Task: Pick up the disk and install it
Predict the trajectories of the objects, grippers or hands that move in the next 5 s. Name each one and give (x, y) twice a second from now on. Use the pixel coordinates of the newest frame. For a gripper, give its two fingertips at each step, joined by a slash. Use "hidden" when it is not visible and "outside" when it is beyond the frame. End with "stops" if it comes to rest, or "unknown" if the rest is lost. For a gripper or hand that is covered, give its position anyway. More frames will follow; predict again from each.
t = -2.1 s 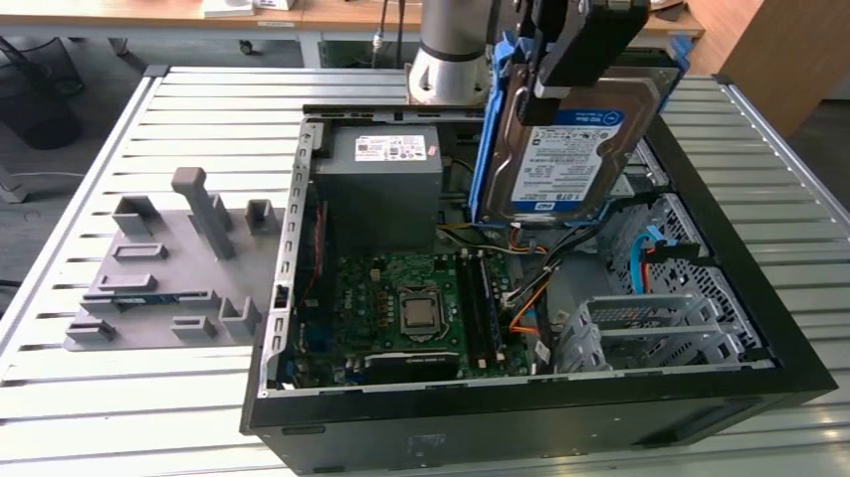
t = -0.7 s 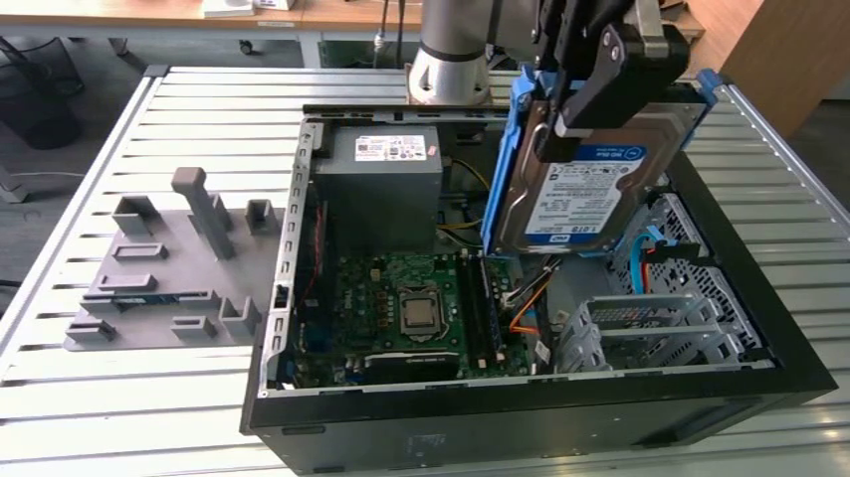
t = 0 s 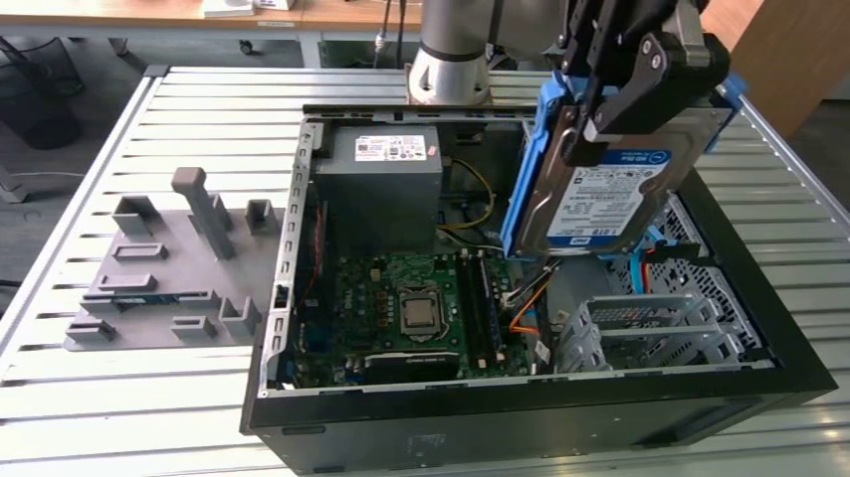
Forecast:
hard disk in blue caddy: (612, 175) (616, 183) (620, 192) (622, 201) (623, 214) (633, 218) (644, 221) (649, 227) (655, 233) (666, 236) (677, 238)
gripper: (566, 132)/(577, 160) (571, 138)/(582, 167) (573, 148)/(585, 176) (574, 157)/(586, 186) (576, 172)/(587, 202) (587, 176)/(599, 206) (600, 180)/(613, 209) (603, 187)/(617, 217) (610, 192)/(624, 222) (619, 196)/(633, 226) (631, 198)/(646, 229)

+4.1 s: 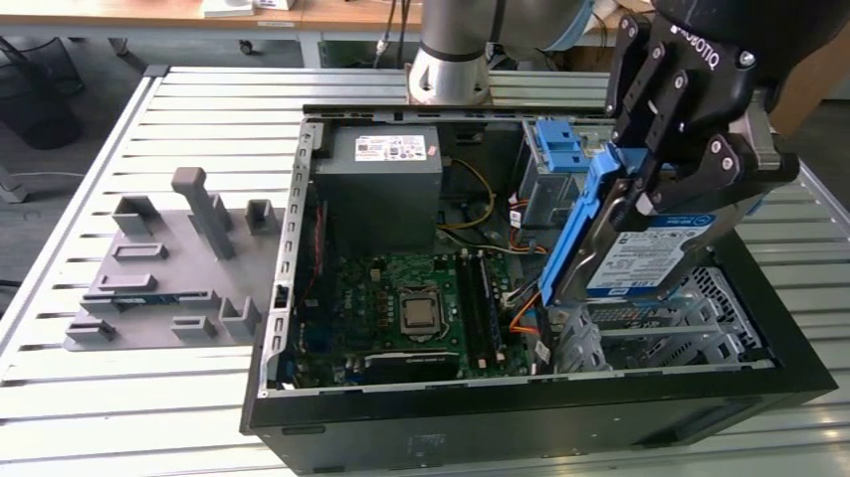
hard disk in blue caddy: (656, 235) (668, 237) (680, 239) (691, 241) (703, 243) (710, 246) (712, 249) (714, 252) (713, 256) (711, 259) (709, 262)
gripper: (612, 193)/(626, 223) (621, 196)/(636, 227) (634, 199)/(648, 229) (649, 200)/(664, 231) (662, 202)/(679, 232) (673, 204)/(690, 234) (676, 208)/(692, 238) (675, 210)/(692, 240) (673, 211)/(690, 242) (673, 216)/(690, 246) (674, 220)/(690, 251)

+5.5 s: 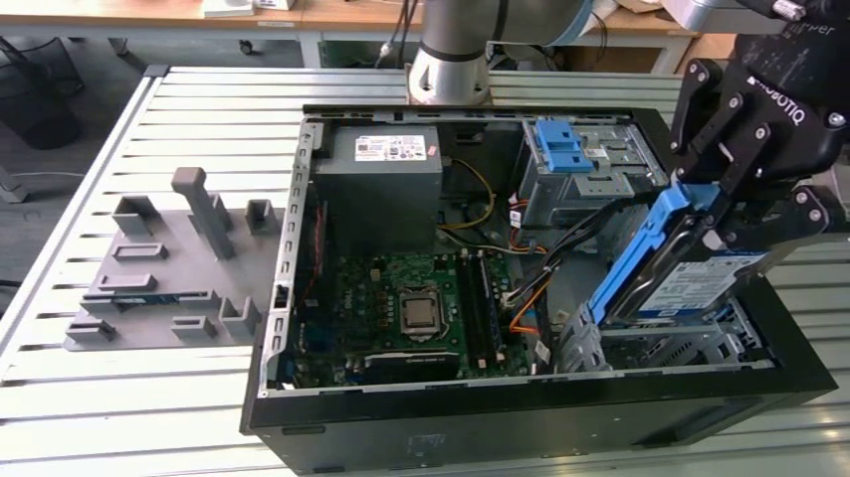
hard disk in blue caddy: (708, 265) (705, 267) (703, 269) (700, 271) (698, 274) (695, 276) (691, 279) (689, 282) (685, 285) (682, 288) (679, 291)
gripper: (672, 223)/(688, 254) (670, 226)/(686, 257) (669, 228)/(685, 259) (668, 231)/(684, 261) (666, 233)/(682, 264) (664, 236)/(679, 266) (662, 239)/(677, 269) (659, 242)/(674, 272) (657, 246)/(671, 276) (654, 249)/(669, 279) (652, 253)/(666, 282)

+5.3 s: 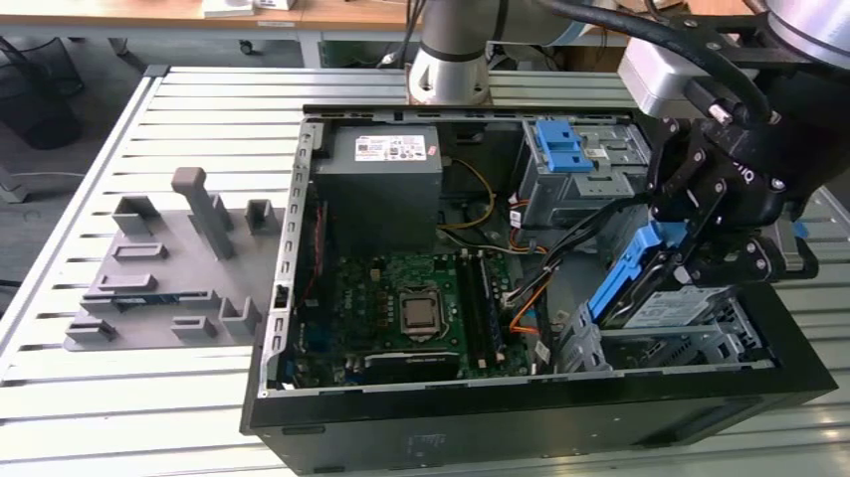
hard disk in blue caddy: (677, 293) (674, 295) (671, 298) (668, 301) (665, 303) (662, 305) (660, 308) (657, 310) (655, 313) (652, 315) (649, 318)
gripper: (650, 254)/(664, 284) (648, 258)/(662, 287) (646, 261)/(659, 290) (643, 264)/(656, 293) (641, 267)/(654, 296) (639, 270)/(652, 299) (637, 273)/(649, 302) (634, 276)/(646, 305) (632, 280)/(644, 308) (629, 283)/(641, 311) (627, 286)/(639, 314)

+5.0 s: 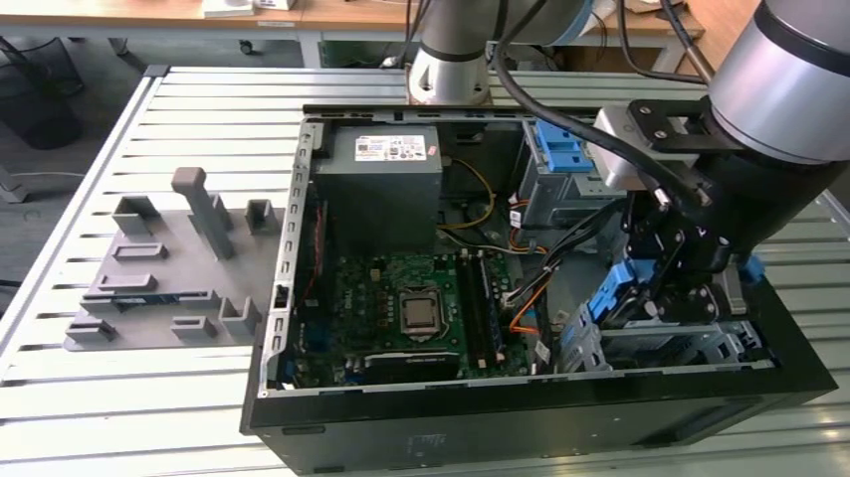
hard disk in blue caddy: (649, 318) (649, 319) (640, 327) (627, 341) stops
gripper: (627, 286)/(639, 314) (626, 288)/(637, 316) (626, 288)/(637, 316) (625, 284)/(639, 320) (625, 285)/(639, 320) (628, 294)/(635, 312) (631, 302)/(632, 304) (632, 303)/(632, 304) (632, 303)/(632, 304) (632, 303)/(633, 304) (646, 303)/(647, 303)

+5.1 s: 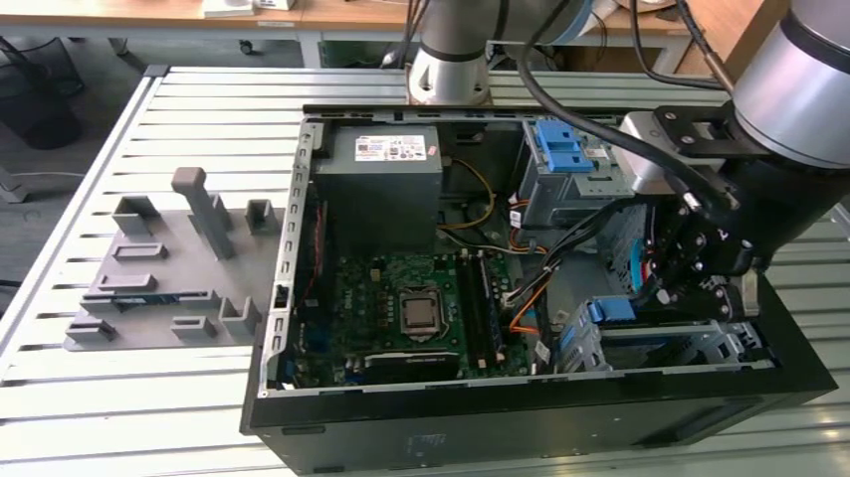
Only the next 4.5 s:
gripper: (651, 302)/(652, 303) (665, 302)/(665, 302) (667, 299)/(667, 300) (673, 297)/(673, 297) (689, 294)/(689, 295) (692, 291)/(693, 292) (696, 286)/(696, 287) (699, 281)/(699, 281) (702, 275)/(702, 276) (705, 268)/(705, 269)

